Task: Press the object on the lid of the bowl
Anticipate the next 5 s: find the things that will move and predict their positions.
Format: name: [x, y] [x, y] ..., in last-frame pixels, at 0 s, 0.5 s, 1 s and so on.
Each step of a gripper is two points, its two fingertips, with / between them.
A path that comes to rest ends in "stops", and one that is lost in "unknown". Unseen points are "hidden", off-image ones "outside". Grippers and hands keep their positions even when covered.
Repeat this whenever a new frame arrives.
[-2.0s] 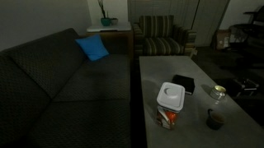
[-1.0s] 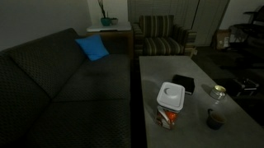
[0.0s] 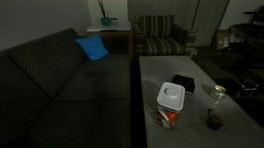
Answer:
gripper: outside outside outside outside/[248, 4] [245, 32]/[217, 26] [216, 68]/[194, 72] [213, 70]/[191, 74] [191, 80]/[174, 86] [177, 84]/[164, 89] [169, 81]/[165, 82] [174, 78]/[174, 78]

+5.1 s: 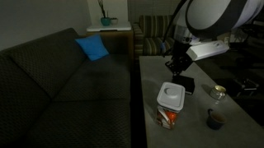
gripper: [175, 78]/[175, 78] [176, 85]/[176, 85] [175, 90]/[175, 90] [170, 90]/[170, 90] [169, 88]/[169, 88] [172, 91]/[171, 91] [173, 93]/[173, 93] [174, 93]/[174, 93] [175, 92]/[175, 92] [169, 79]/[168, 80] [172, 77]/[167, 78]

